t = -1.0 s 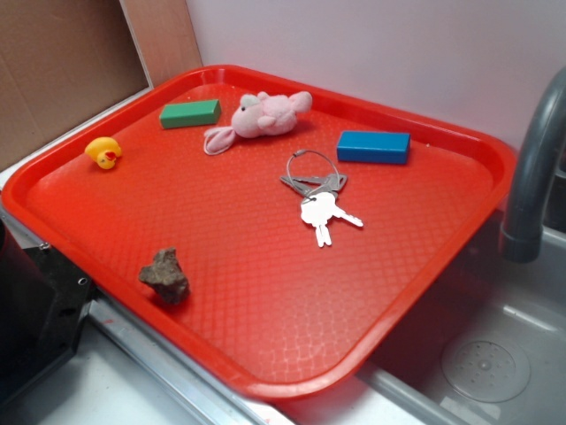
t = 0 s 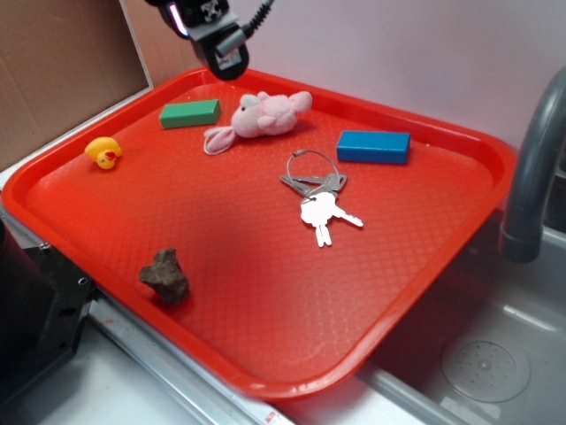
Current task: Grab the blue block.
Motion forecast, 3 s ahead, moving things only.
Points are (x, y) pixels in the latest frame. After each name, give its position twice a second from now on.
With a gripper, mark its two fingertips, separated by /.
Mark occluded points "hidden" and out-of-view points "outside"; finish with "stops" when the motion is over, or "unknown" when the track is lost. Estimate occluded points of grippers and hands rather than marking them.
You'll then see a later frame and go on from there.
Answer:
blue block: (373, 147) (373, 147) (373, 147) (375, 147) (381, 151) (355, 138) (252, 63)
black robot gripper: (231, 75)/(203, 59) (281, 112)/(247, 80) (331, 148)/(290, 101) (371, 172)/(328, 119) (390, 183)/(350, 132) (359, 169)/(329, 128) (270, 81)/(248, 63)

